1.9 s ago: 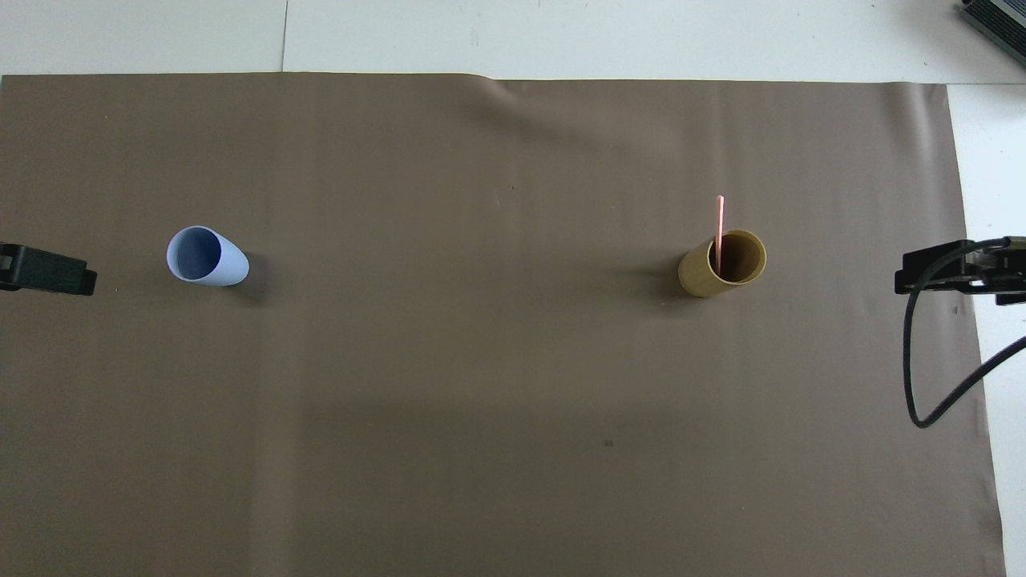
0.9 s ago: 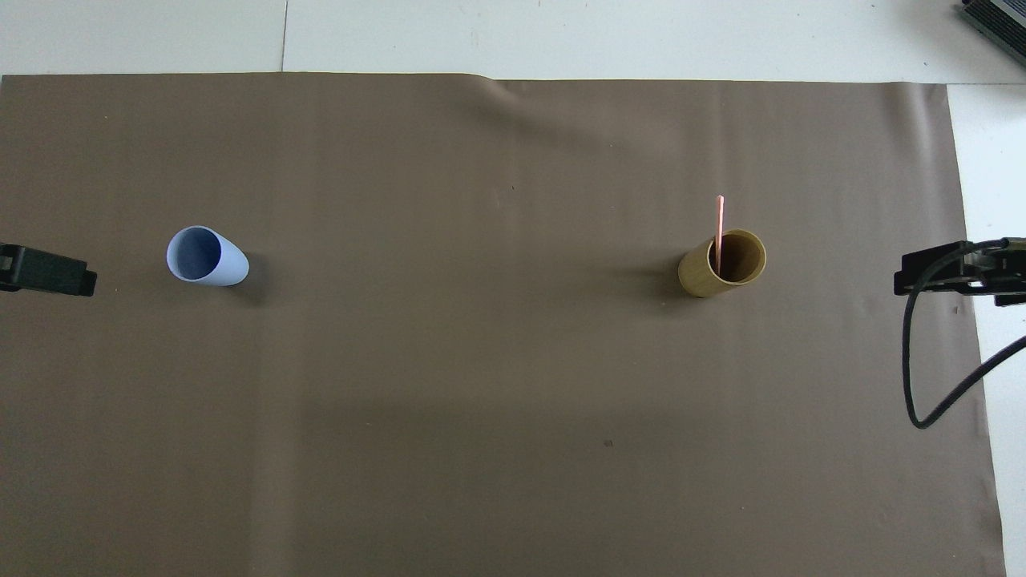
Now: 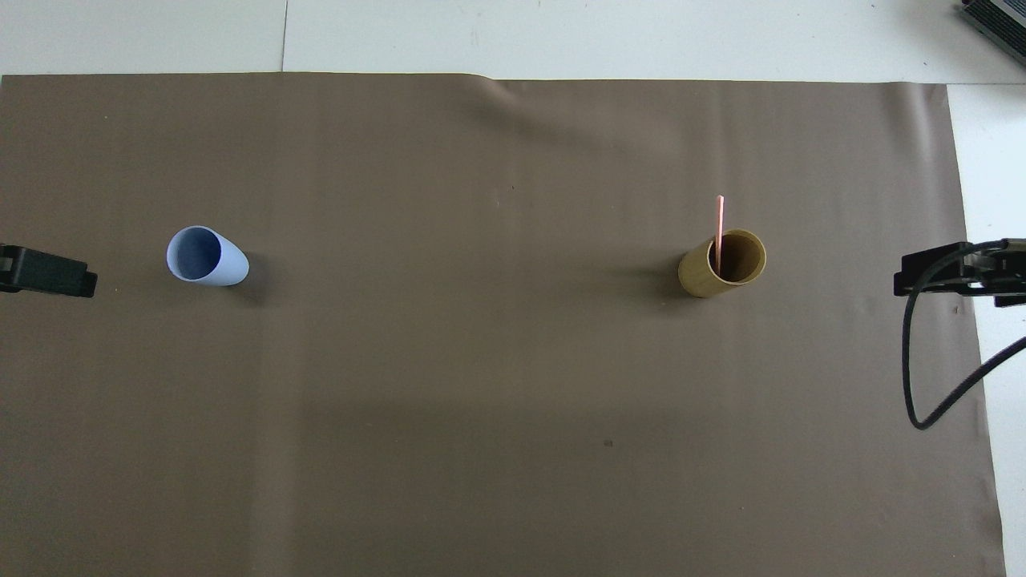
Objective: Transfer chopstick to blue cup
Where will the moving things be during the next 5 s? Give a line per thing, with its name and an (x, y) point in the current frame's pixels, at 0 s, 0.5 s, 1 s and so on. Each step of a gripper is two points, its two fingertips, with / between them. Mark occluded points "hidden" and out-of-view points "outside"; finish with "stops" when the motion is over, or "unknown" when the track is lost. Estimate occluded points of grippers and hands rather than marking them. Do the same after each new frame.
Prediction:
blue cup: (207, 256) (207, 256) (207, 256) (207, 256) (207, 256) (207, 256) (207, 256) (207, 256) (217, 253) (278, 254) (407, 288)
robot's left gripper: (83, 286)/outside (83, 287)/outside (83, 287)/outside (83, 288)/outside (81, 281)/outside (103, 246)/(17, 240) (162, 234)/(92, 229) (196, 250)/(145, 248) (180, 253)/(177, 253) (243, 245)/(240, 245) (410, 287)/(406, 287)

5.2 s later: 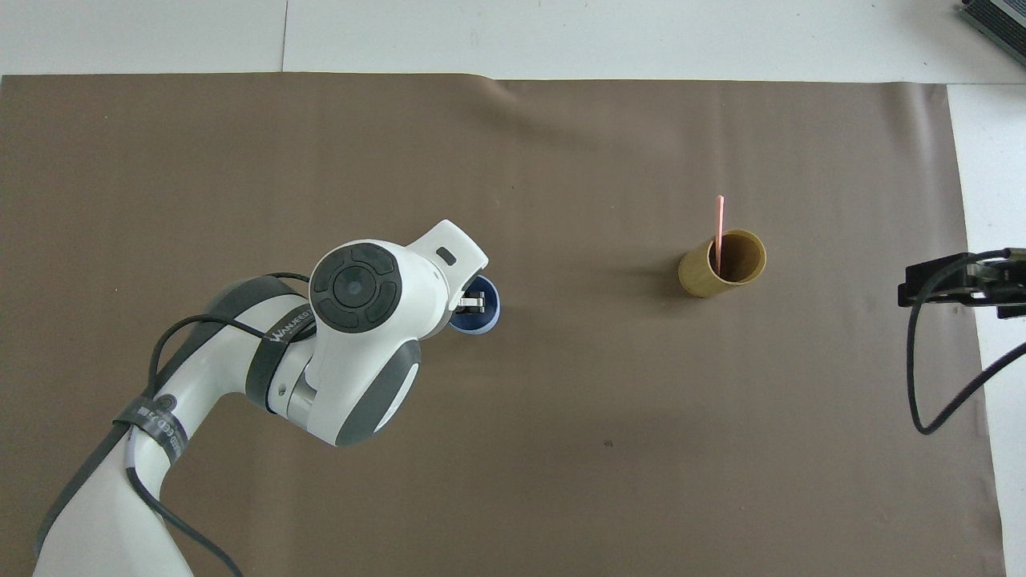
blue cup: (471, 305) (498, 322) stops
pink chopstick: (718, 239) (718, 239) (718, 239) (718, 239) (718, 239) (718, 239) (718, 239) (717, 239) (713, 242) (716, 243) (741, 254)
tan cylindrical cup: (721, 264) (721, 264) (721, 264) (721, 264) (721, 264) (721, 264) (721, 264) (721, 264) (721, 264) (721, 267) (721, 288)
robot's left gripper: (448, 306)/(444, 306) (485, 321)/(474, 321) (493, 303)/(433, 302) (349, 279)/(276, 273) (181, 260)/(90, 249) (132, 271)/(35, 260) (132, 282)/(35, 271) (126, 281)/(28, 270) (115, 280)/(16, 271) stops
robot's right gripper: (1000, 306)/(906, 295) (996, 278)/(903, 275) (932, 239)/(848, 248) (832, 175)/(766, 204) (801, 167)/(743, 205) (745, 179)/(696, 224) (743, 184)/(698, 229) (729, 203)/(700, 235) (714, 218)/(710, 222) (715, 218)/(712, 222) (746, 218)/(742, 222)

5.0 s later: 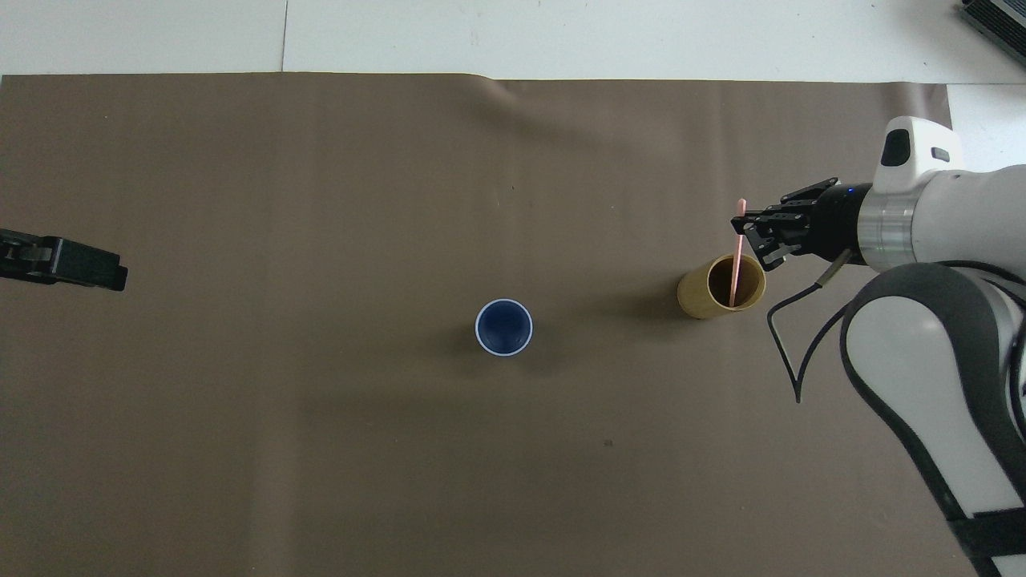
pink chopstick: (737, 253) (740, 262) (727, 272) (640, 277) (582, 247) (527, 246) (504, 267) hidden (499, 297) stops
robot's right gripper: (742, 220)/(738, 223) (760, 217)/(756, 220) (739, 222)/(734, 225) (653, 229)/(647, 231) (604, 190)/(597, 190) (513, 211)/(507, 211) (513, 221)/(507, 222) (506, 250)/(499, 252) (526, 251)/(469, 261) (587, 229)/(514, 236) (741, 222)/(659, 213)

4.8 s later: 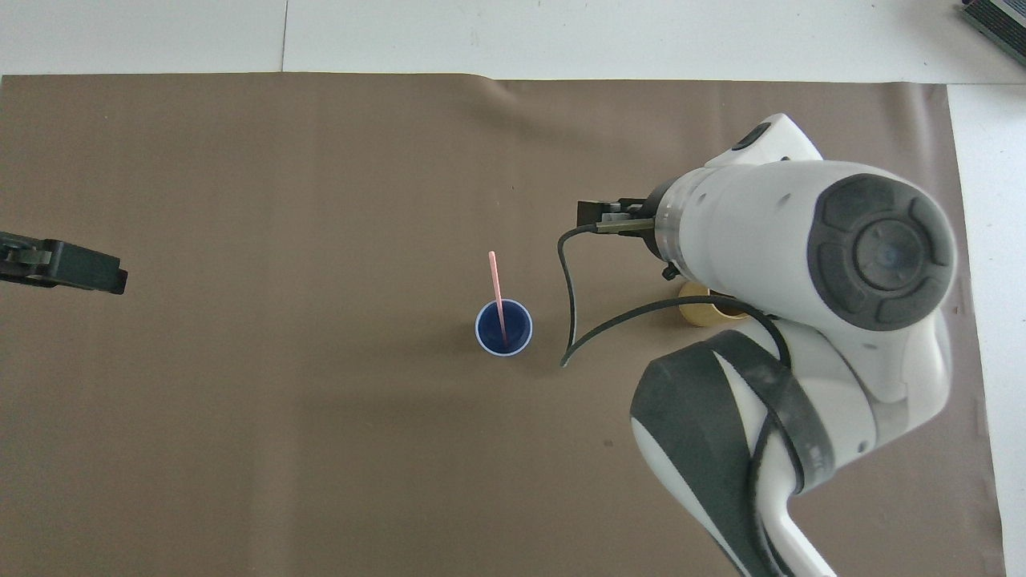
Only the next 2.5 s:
robot's right gripper: (680, 213)/(601, 211) (815, 247)/(731, 230) (904, 283)/(816, 267) (974, 291)/(882, 271) (1001, 289)/(904, 281) (999, 291)/(902, 286)

